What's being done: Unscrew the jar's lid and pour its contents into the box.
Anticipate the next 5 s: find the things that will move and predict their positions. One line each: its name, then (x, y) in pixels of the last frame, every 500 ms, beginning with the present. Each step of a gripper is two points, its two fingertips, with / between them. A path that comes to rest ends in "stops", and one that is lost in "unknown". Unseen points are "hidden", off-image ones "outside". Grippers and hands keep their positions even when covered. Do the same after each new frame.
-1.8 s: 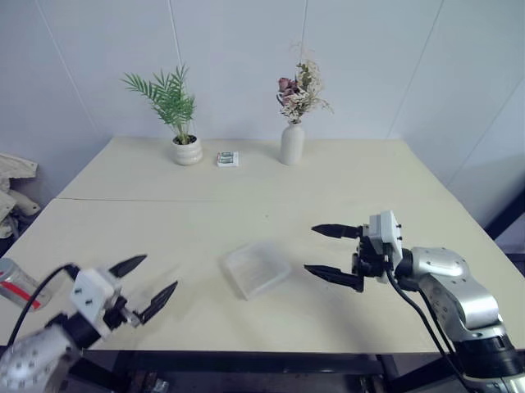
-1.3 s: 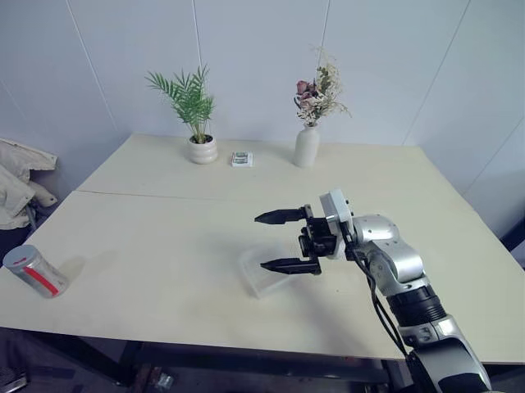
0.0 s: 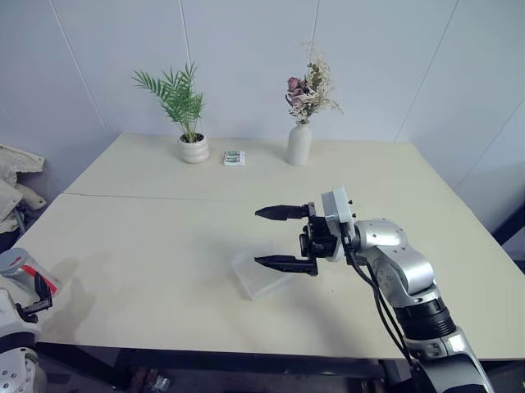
silver jar with red stripe: (34, 276) (34, 274) (35, 272) (34, 272) (32, 273) (30, 275) (82, 259) (169, 231) (220, 234) (246, 240) (259, 242)
round gray lid with red mark: (12, 261) (14, 259) (16, 256) (15, 256) (12, 258) (9, 259) (66, 241) (163, 211) (219, 214) (246, 220) (259, 222)
left gripper: (0, 280)/(37, 272) (0, 272)/(45, 264) (0, 263)/(53, 254) (0, 260)/(52, 252) (1, 263)/(43, 254) (2, 266)/(33, 257) (63, 247)/(88, 246) (166, 215)/(183, 227) (223, 218)/(234, 236) (251, 223)/(259, 244) (263, 225)/(270, 247)
right gripper: (254, 213)/(254, 259) (257, 213)/(256, 259) (258, 214)/(258, 259) (261, 213)/(261, 258) (263, 212)/(263, 257) (265, 212)/(265, 256) (278, 214)/(275, 257) (298, 217)/(290, 257) (304, 217)/(289, 254) (286, 212)/(265, 244) (273, 208)/(250, 236)

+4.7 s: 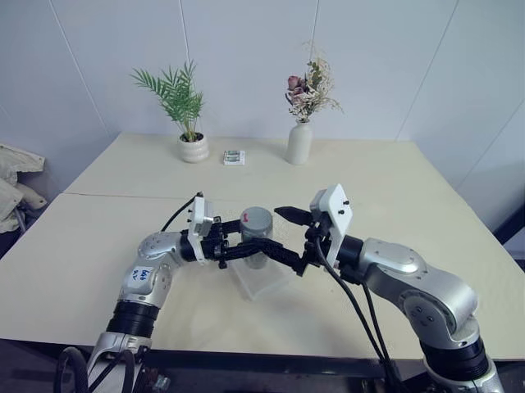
silver jar with red stripe: (256, 240) (262, 243) (263, 245) (263, 246) (265, 259) (267, 261) (264, 258) (264, 249) stops
round gray lid with red mark: (256, 219) (262, 223) (264, 225) (264, 226) (269, 239) (271, 242) (267, 237) (266, 228) stops
left gripper: (261, 223)/(268, 245) (264, 227)/(272, 248) (266, 228)/(273, 250) (267, 229)/(274, 251) (274, 241)/(278, 267) (276, 243)/(280, 270) (271, 240)/(276, 265) (268, 232)/(276, 255) stops
right gripper: (274, 210)/(253, 240) (272, 207)/(248, 234) (266, 208)/(244, 233) (262, 212)/(246, 233) (258, 225)/(257, 254) (258, 228)/(261, 259) (254, 211)/(256, 251) (247, 207)/(239, 244) (253, 206)/(243, 239) (276, 205)/(266, 235) (310, 202)/(298, 226)

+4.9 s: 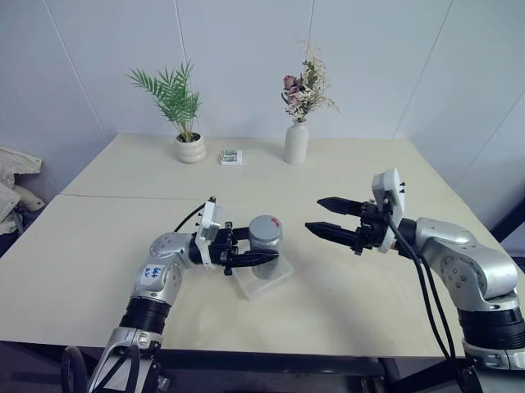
round gray lid with red mark: (265, 228) (266, 228) (267, 228) (267, 226) (266, 228) (266, 229) (265, 228) (265, 228) (265, 228) (265, 226) (267, 166)
right gripper: (317, 201)/(304, 224) (283, 204)/(271, 231) (249, 207)/(238, 237) (262, 207)/(250, 237) (286, 200)/(272, 227) (299, 194)/(284, 219) (283, 193)/(271, 220) (261, 204)/(249, 233) (254, 210)/(242, 237) (252, 214)/(242, 234) (254, 155)/(245, 165)

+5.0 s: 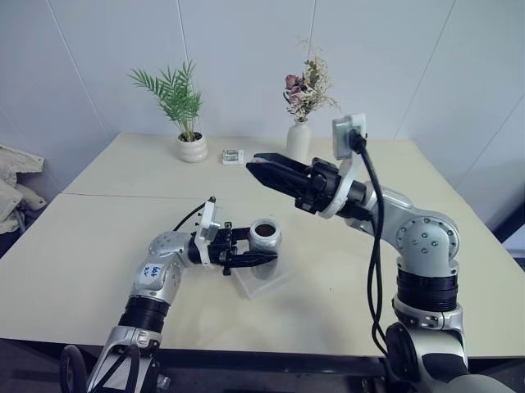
silver jar with red stripe: (264, 249) (246, 242) (234, 234) (229, 230) (216, 214) (213, 212) (219, 220) (238, 183) (254, 214) (246, 203) (208, 201)
round gray lid with red mark: (267, 166) (346, 212) (378, 248) (377, 258) stops
left gripper: (268, 232)/(278, 255) (249, 225)/(260, 246) (237, 217)/(248, 236) (232, 214)/(244, 231) (218, 201)/(231, 214) (213, 197)/(228, 212) (220, 204)/(234, 223) (244, 183)/(256, 179) (261, 223)/(271, 217) (254, 210)/(264, 205) (203, 190)/(223, 201)
right gripper: (254, 155)/(245, 165) (340, 200)/(326, 210) (378, 236)/(358, 244) (382, 241)/(358, 249) (358, 210)/(340, 238) (365, 217)/(355, 259) (362, 225)/(352, 267) (352, 223)/(339, 261) (342, 216)/(327, 250) (337, 213)/(321, 245) (326, 214)/(313, 247)

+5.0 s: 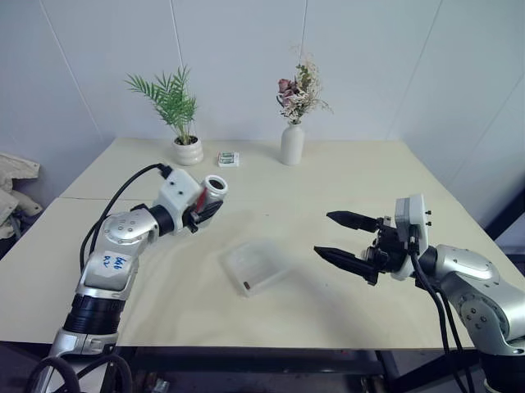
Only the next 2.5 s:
silver jar with red stripe: (208, 201) (136, 210) (129, 222) (121, 225) (128, 227) (123, 230)
left gripper: (203, 190)/(223, 201) (125, 201)/(146, 200) (114, 212)/(139, 211) (87, 210)/(122, 213) (73, 186)/(116, 198) (144, 220)/(164, 252)
right gripper: (326, 214)/(313, 247) (300, 214)/(290, 252) (287, 210)/(276, 247) (289, 215)/(279, 252) (290, 221)/(282, 260) (322, 234)/(318, 275)

